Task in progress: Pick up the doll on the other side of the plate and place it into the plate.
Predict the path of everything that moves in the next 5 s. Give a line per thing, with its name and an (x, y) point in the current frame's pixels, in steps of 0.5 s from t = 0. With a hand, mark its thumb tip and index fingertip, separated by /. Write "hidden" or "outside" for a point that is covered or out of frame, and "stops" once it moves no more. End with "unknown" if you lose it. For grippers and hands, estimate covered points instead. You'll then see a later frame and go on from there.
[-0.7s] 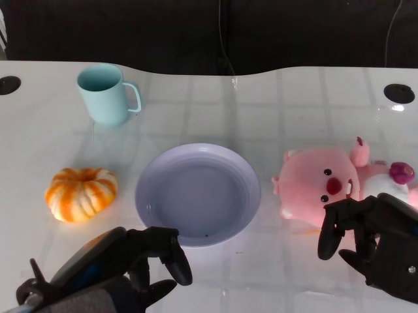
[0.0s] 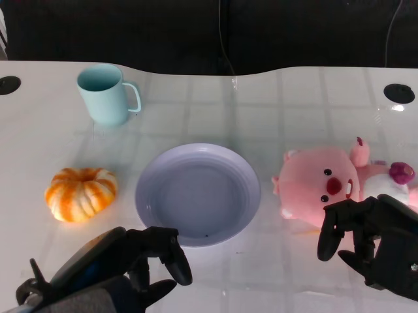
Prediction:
pink plush doll: (345, 188) (345, 188) (345, 186) (346, 183) (346, 181) (344, 178) (341, 176) (337, 168) (315, 154) (251, 154) (230, 166)
left robot hand: (175, 282)/(187, 283) (175, 282)/(187, 282) (176, 282)/(188, 283) (178, 283)/(190, 284) (179, 284)/(192, 285) (182, 286)/(194, 287) (185, 288)/(197, 290) (185, 289)/(199, 291) (185, 289)/(198, 292) (187, 291)/(200, 295) (189, 294)/(202, 296)
right robot hand: (339, 252)/(323, 259) (338, 217)/(316, 197) (349, 209)/(329, 178) (362, 208)/(347, 170) (376, 208)/(365, 162) (375, 202)/(365, 159) (370, 195)/(362, 157) (365, 186)/(357, 149) (346, 175)/(336, 133) (285, 172)/(267, 122) (272, 178)/(252, 123)

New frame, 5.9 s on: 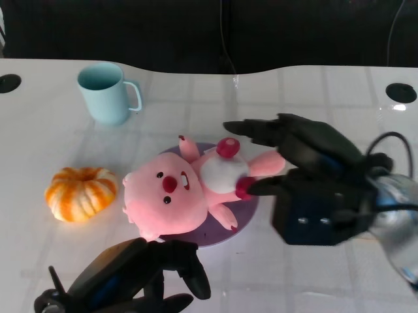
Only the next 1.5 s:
left robot hand: (191, 298)/(205, 297) (189, 297)/(202, 295) (186, 295)/(199, 293) (184, 294)/(197, 292)
right robot hand: (248, 190)/(225, 125) (289, 211)/(268, 175) (329, 232)/(311, 225) (353, 245)/(336, 255)

